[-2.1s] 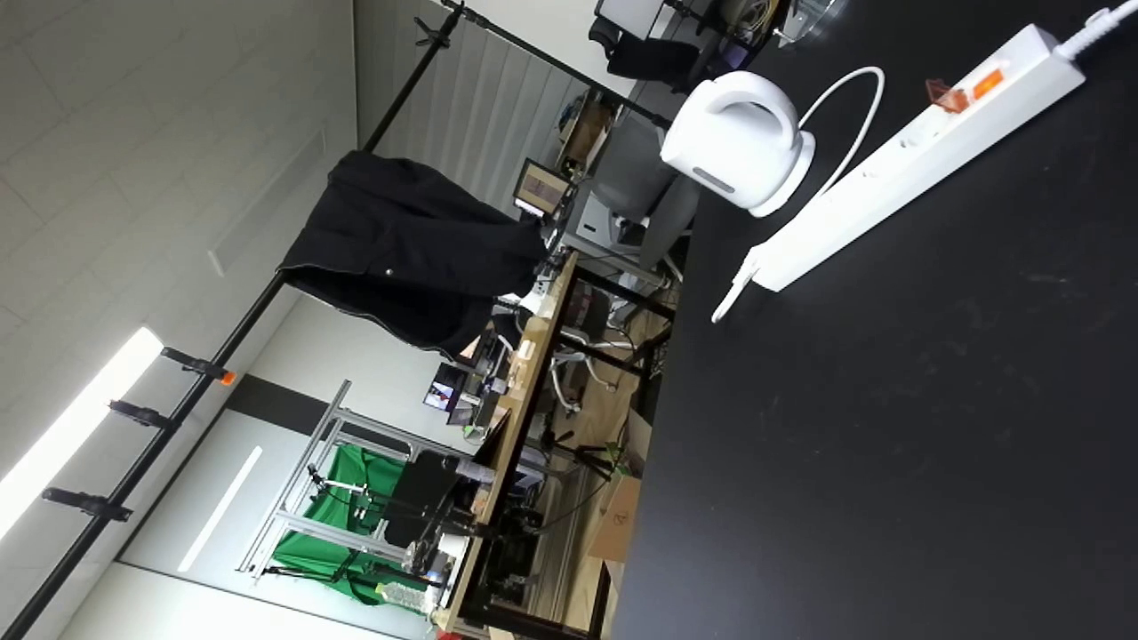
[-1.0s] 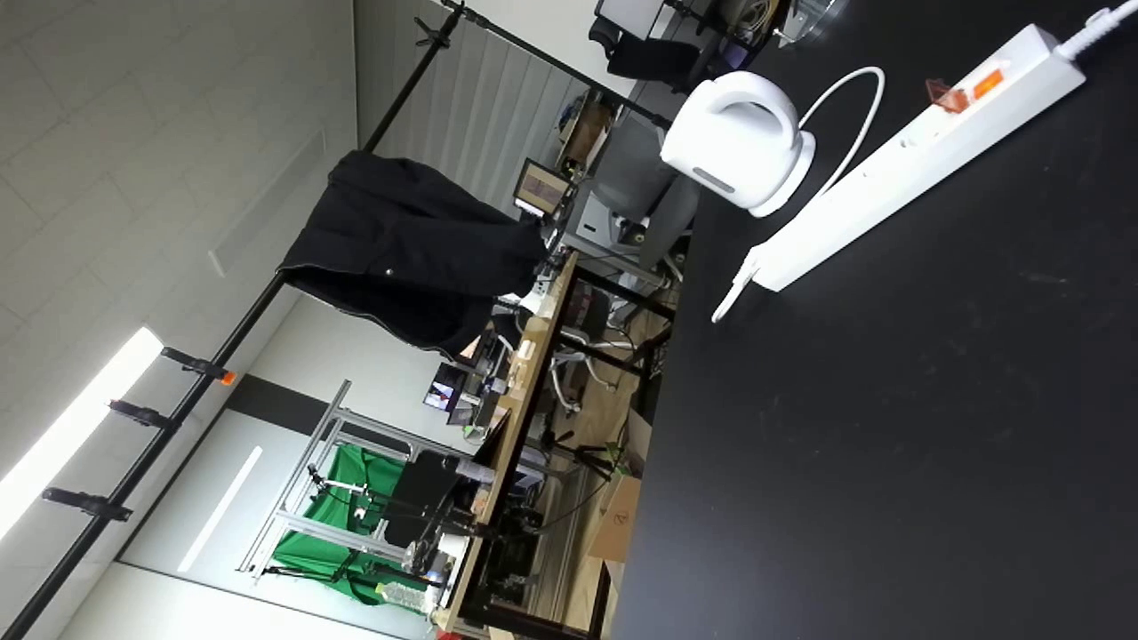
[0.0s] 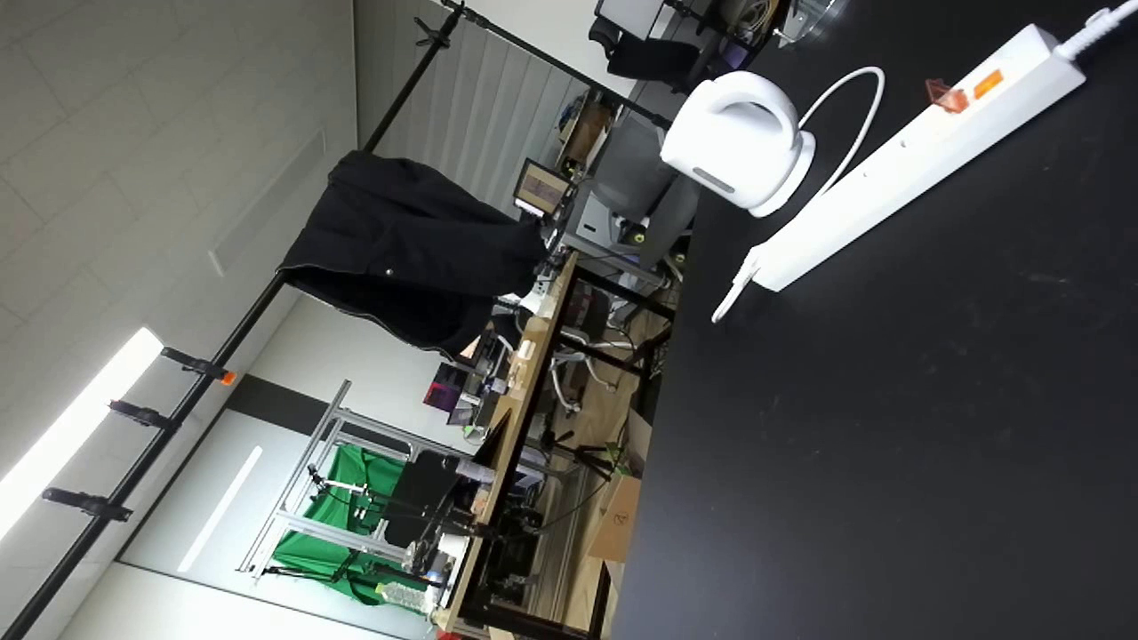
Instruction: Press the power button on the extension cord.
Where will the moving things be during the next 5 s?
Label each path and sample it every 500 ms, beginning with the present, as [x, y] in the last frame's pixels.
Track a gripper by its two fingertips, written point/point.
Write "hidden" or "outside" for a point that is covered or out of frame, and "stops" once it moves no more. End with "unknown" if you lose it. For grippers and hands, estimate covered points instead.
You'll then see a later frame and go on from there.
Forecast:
black robot gripper: outside outside [889, 10]/[897, 5] [929, 36]/[939, 26] [964, 50]/[974, 40] [973, 74]/[983, 65] [976, 89]/[987, 80] [978, 92]/[989, 84] [979, 93]/[989, 84] [982, 91]/[993, 83] [971, 77]/[982, 68]

